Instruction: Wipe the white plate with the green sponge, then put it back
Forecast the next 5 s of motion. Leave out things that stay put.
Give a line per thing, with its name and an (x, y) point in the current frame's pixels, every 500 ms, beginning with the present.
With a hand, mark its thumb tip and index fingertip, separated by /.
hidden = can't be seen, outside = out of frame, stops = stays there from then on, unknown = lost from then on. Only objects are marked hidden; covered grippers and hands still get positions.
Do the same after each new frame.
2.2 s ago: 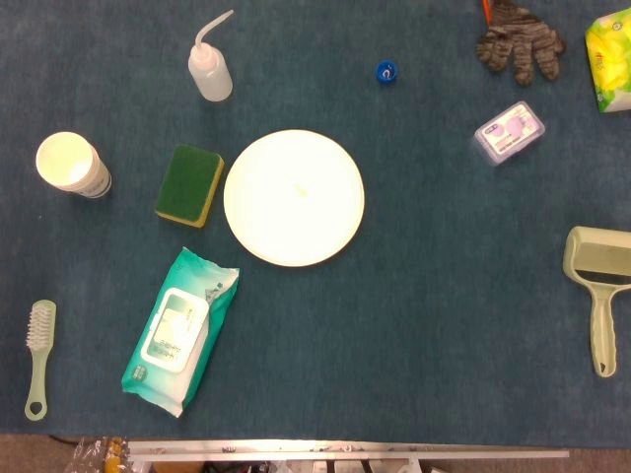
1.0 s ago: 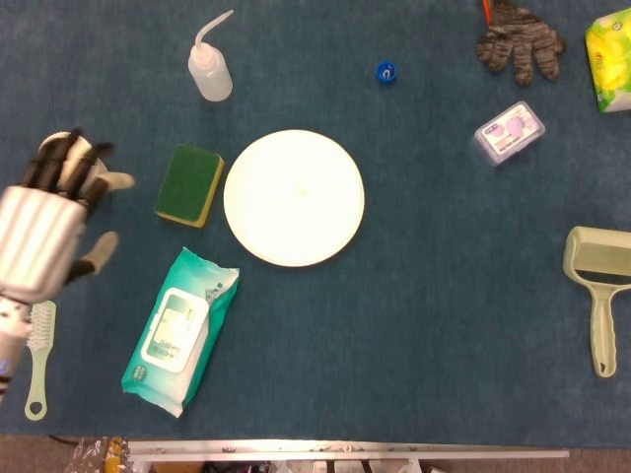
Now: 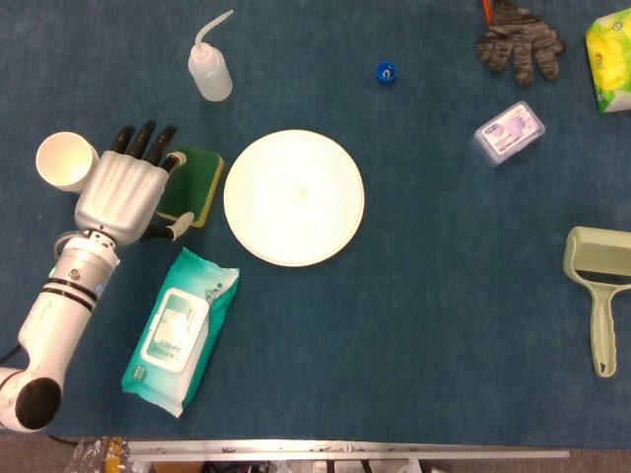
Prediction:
green and yellow sponge: (189, 186) (189, 186) (189, 187) (190, 188) (183, 181) (167, 164) (166, 162) (173, 161) (192, 164) (233, 183) (267, 188)
five-fingered robot hand: (190, 215)/(183, 160) (192, 213)/(183, 148) (196, 215)/(188, 144) (203, 217)/(193, 147) (194, 214)/(185, 144) (166, 200)/(154, 133) (163, 194)/(146, 140) (172, 192)/(153, 139) (186, 198)/(173, 142) (219, 217)/(223, 159) (249, 219)/(263, 166)

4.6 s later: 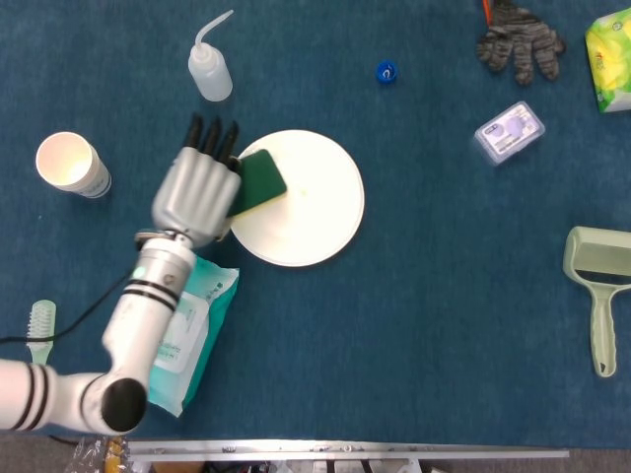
green and yellow sponge: (244, 186) (275, 189) (269, 188) (254, 183) (283, 189) (281, 190) (256, 185) (274, 189) (273, 190) (246, 184) (238, 179)
five-fingered robot hand: (229, 221)/(236, 163) (256, 219)/(273, 168) (252, 217)/(270, 167) (236, 214)/(255, 163) (264, 218)/(283, 169) (263, 219)/(283, 170) (240, 215)/(260, 166) (257, 218)/(278, 169) (257, 218)/(278, 170) (231, 214)/(252, 164) (224, 210)/(245, 159)

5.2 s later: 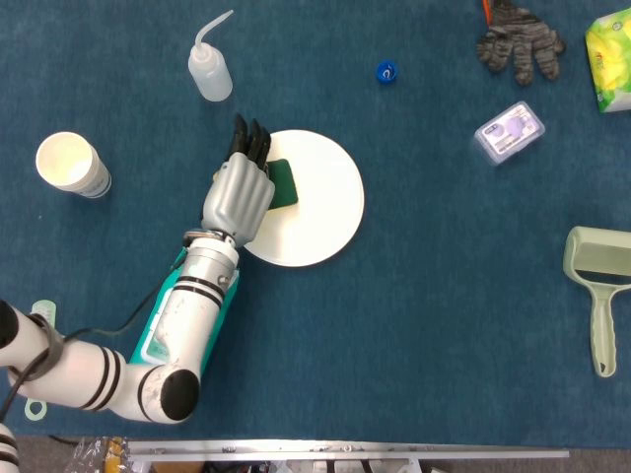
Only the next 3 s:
green and yellow sponge: (257, 187) (242, 181) (203, 174) (172, 180) (152, 181) stops
five-fingered robot hand: (243, 217)/(264, 168) (227, 212)/(247, 162) (189, 208)/(204, 155) (154, 214)/(164, 155) (143, 216)/(150, 134) (142, 203)/(148, 122) (50, 223)/(36, 148)

